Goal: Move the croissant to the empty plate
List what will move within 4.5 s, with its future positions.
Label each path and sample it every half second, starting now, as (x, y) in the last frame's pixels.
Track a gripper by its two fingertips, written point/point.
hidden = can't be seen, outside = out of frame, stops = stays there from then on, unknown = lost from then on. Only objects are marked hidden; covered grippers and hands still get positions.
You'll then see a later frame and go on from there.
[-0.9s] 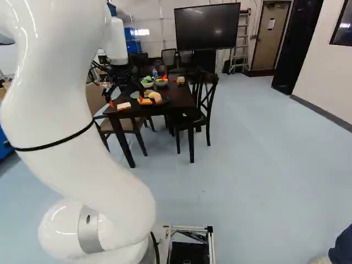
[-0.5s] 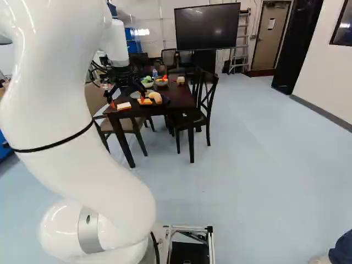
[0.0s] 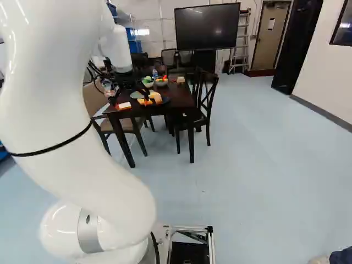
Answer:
black gripper with orange fingertips: (118, 110)/(146, 106) (125, 113)/(151, 108) (133, 116)/(157, 112) (139, 119)/(163, 115) (145, 123)/(168, 119) (149, 125)/(171, 123) (150, 127)/(172, 125) (151, 129)/(174, 128) stops

